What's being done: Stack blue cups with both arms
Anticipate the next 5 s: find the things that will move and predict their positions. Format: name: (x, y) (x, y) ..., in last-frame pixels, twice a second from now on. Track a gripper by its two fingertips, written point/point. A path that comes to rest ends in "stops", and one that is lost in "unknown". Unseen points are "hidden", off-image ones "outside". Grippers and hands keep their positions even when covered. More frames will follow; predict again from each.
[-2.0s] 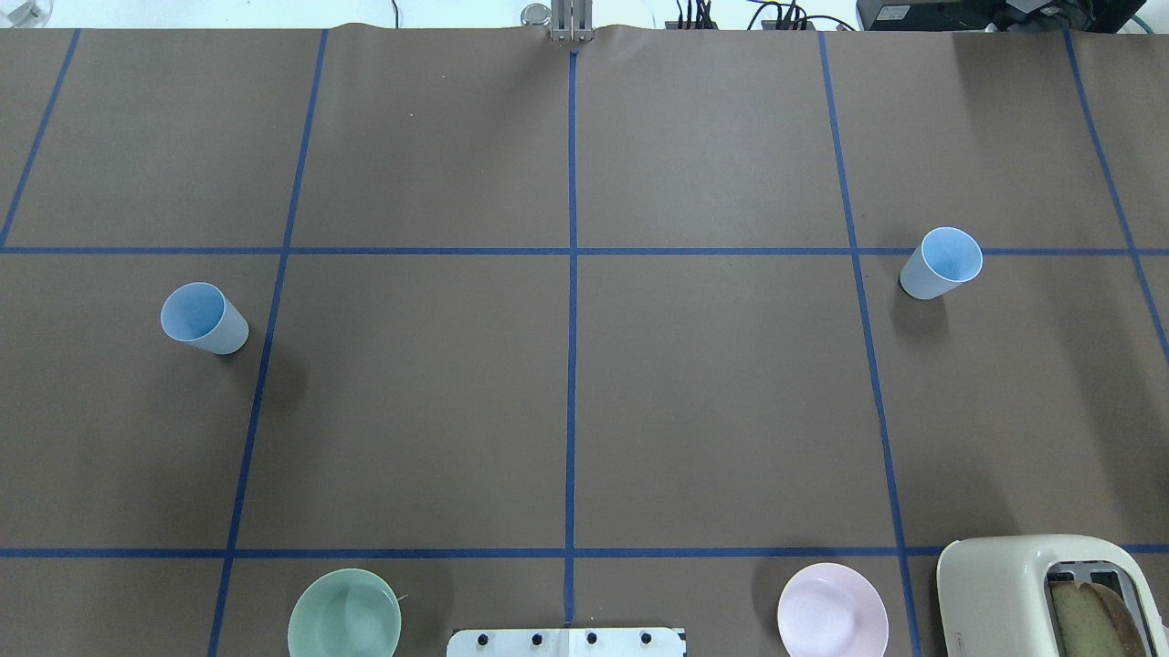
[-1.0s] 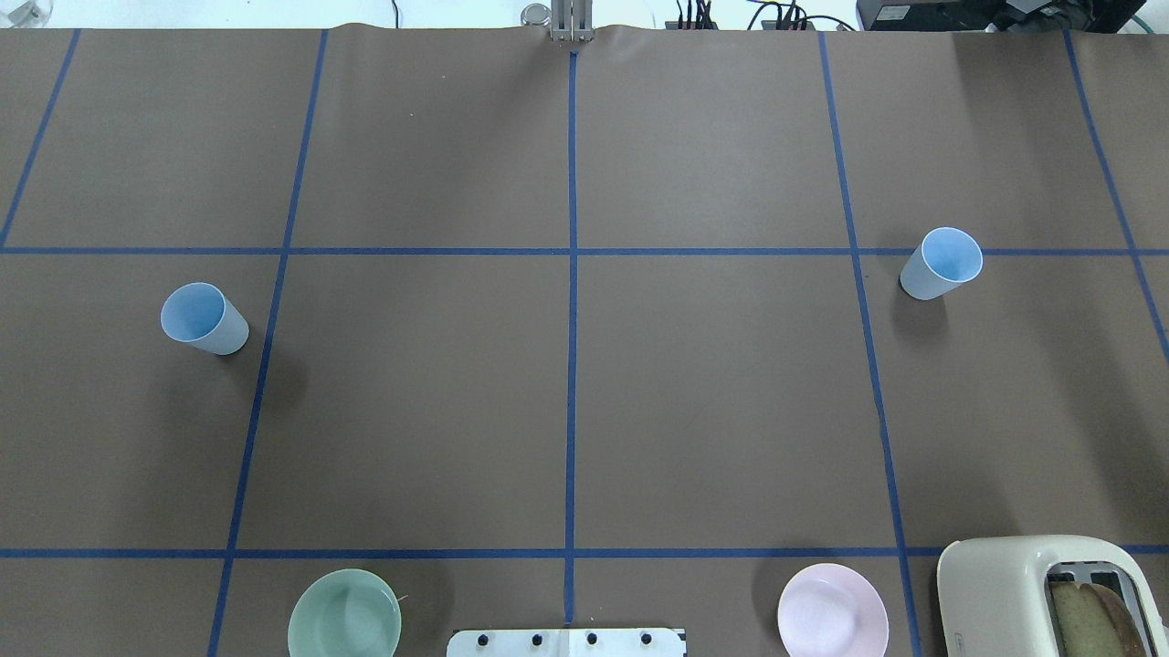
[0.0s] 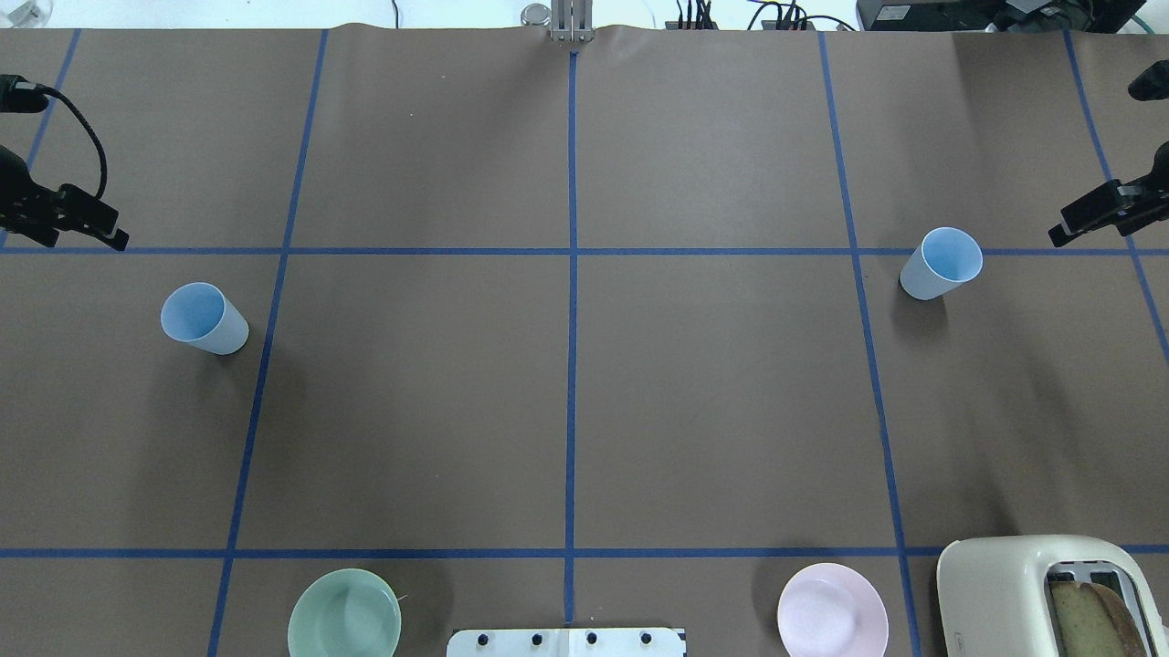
light blue cup: (205, 318) (205, 318) (205, 318) (205, 318) (205, 318) (204, 321) (203, 328) (240, 307) (307, 268) (395, 289) (484, 310)
robot's left gripper: (54, 240)/(119, 244) (78, 245)/(143, 251) (102, 257)/(168, 264) (114, 299)/(177, 308) (130, 314)/(183, 321) (156, 325)/(187, 329) (174, 328)/(176, 328) (206, 310)/(208, 310) (279, 273)/(280, 273) (378, 301)/(379, 301) (452, 315)/(453, 315)
robot's right gripper: (1057, 239)/(1119, 228) (1031, 252)/(1090, 241) (1010, 241)/(1069, 228) (1003, 230)/(1062, 217) (1002, 230)/(1061, 216) (1002, 231)/(1061, 217) (997, 229)/(1056, 215) (985, 230)/(1040, 217) (967, 237)/(1017, 223) (958, 245)/(1007, 231) (951, 253)/(996, 239)

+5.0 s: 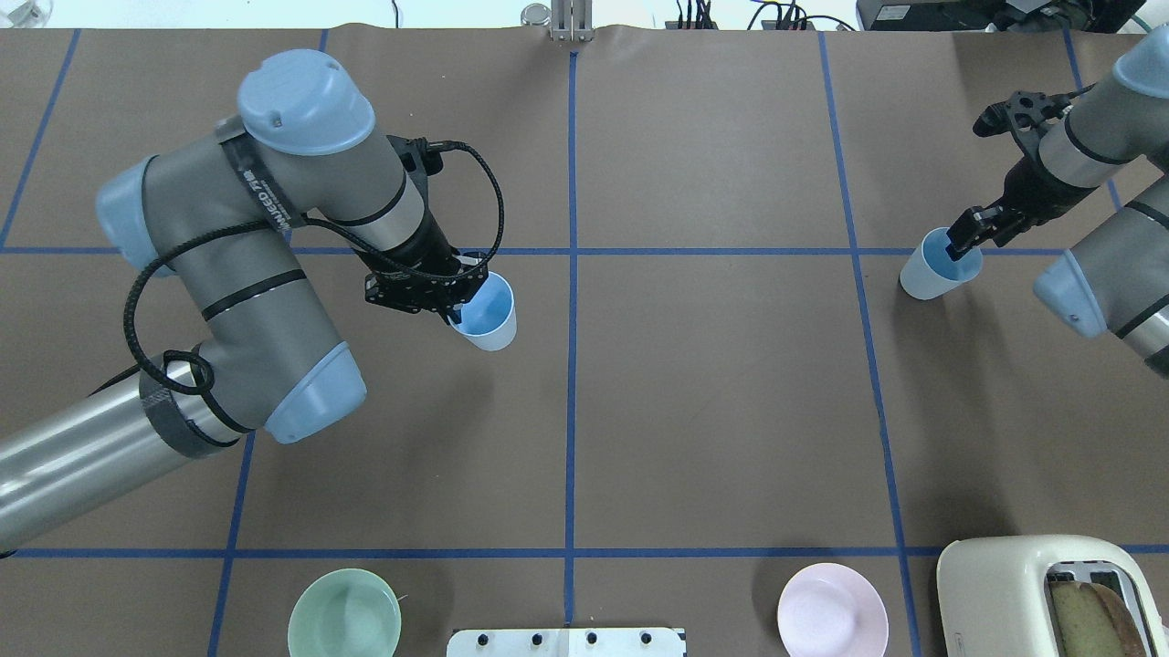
light blue cup: (484, 310) (510, 310) (535, 310) (558, 310) (563, 312) stops
light blue cup: (941, 263) (932, 255) (924, 246) (912, 235) (879, 208) (845, 181) (819, 164) (763, 162) (673, 184) (604, 222) (578, 261)
robot's left gripper: (452, 315)/(453, 315) (484, 315)/(485, 314) (516, 315)/(518, 315) (531, 314)/(533, 314) (542, 315)/(544, 315) (542, 319)/(544, 318) (532, 319)/(558, 314) (515, 296)/(566, 285) (450, 264)/(501, 253) (351, 237)/(408, 231) (306, 233)/(373, 228)
robot's right gripper: (951, 253)/(996, 239) (952, 257)/(980, 247) (952, 241)/(954, 241) (937, 227)/(938, 226) (904, 197)/(906, 197) (868, 170)/(870, 170) (848, 161)/(850, 161) (792, 157)/(794, 157) (696, 183)/(698, 183) (633, 222)/(635, 222) (606, 260)/(608, 260)

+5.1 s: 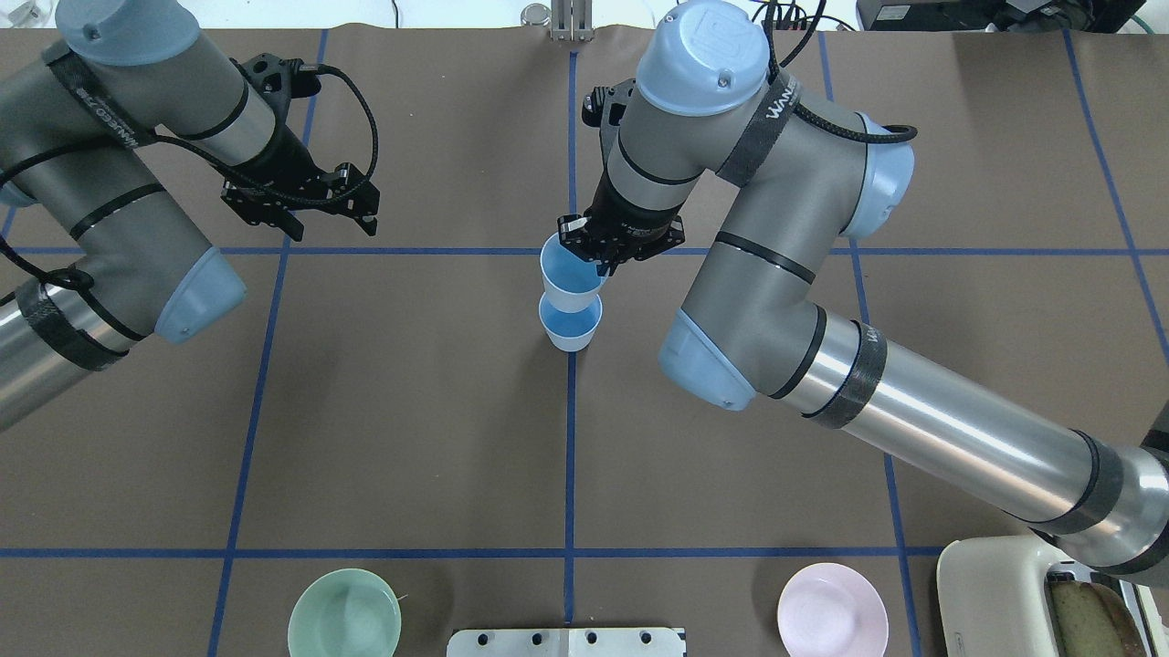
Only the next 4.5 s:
light blue cup: (572, 272) (570, 283) (570, 295) (570, 308) stops
robot's left gripper: (304, 233)/(371, 229) (302, 234)/(369, 229) (301, 233)/(368, 229) (301, 234)/(369, 229) (296, 228)/(364, 224) (250, 213)/(317, 214) (127, 204)/(192, 213) outside/(45, 212) outside outside
robot's right gripper: (604, 267)/(606, 267) (601, 279)/(603, 279) (602, 285)/(604, 285) (593, 286)/(612, 285) (588, 256)/(660, 255) (687, 187)/(761, 189) (836, 157)/(910, 156) (1030, 162)/(1107, 161) outside outside

